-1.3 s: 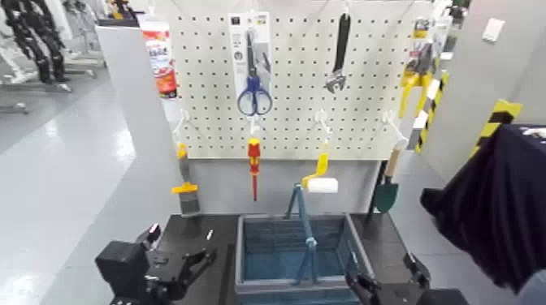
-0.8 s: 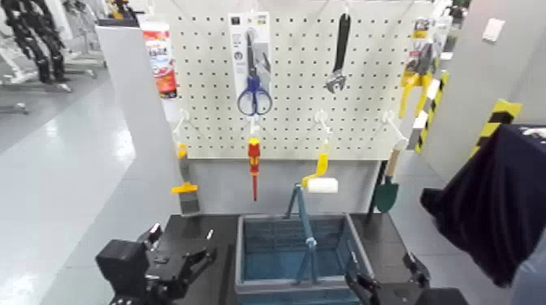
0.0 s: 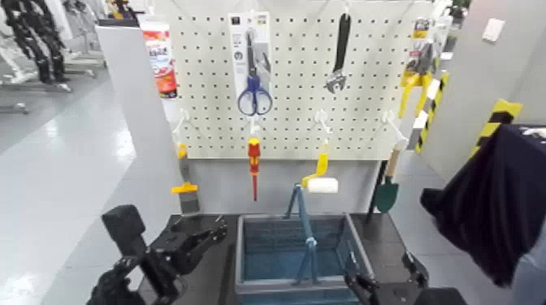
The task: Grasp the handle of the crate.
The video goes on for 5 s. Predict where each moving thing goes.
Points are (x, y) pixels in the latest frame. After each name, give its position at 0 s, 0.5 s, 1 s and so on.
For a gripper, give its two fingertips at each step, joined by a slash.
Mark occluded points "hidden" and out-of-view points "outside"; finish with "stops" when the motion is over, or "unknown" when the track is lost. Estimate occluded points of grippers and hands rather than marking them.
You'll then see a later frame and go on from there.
robot's left gripper: (188, 219)/(226, 215) (221, 219)/(250, 210) (250, 219)/(269, 203) (272, 215)/(286, 195) (285, 219)/(294, 193) (293, 222)/(299, 193) (299, 221)/(305, 191) (306, 222)/(311, 191) (313, 220)/(318, 195) (318, 210)/(319, 203) (319, 209)/(319, 208)
robot's right gripper: (352, 262)/(409, 261) (350, 263)/(407, 262) (349, 263)/(405, 262) (347, 262)/(403, 261) (346, 261)/(402, 261) (344, 260)/(400, 259) (343, 258)/(399, 258) (342, 256)/(398, 255) stops

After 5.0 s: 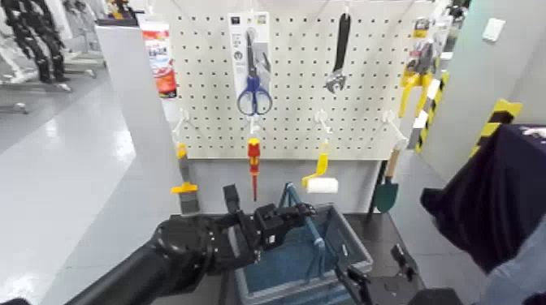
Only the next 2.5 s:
blue-grey crate with handle: (299, 253) (299, 254) (299, 258) (293, 263) (291, 274) (283, 285)
robot's left gripper: (319, 209)/(319, 208) (323, 211)/(323, 210) (325, 213)/(325, 212) (324, 217)/(324, 216) (322, 234)/(322, 233) (313, 243)/(313, 242)

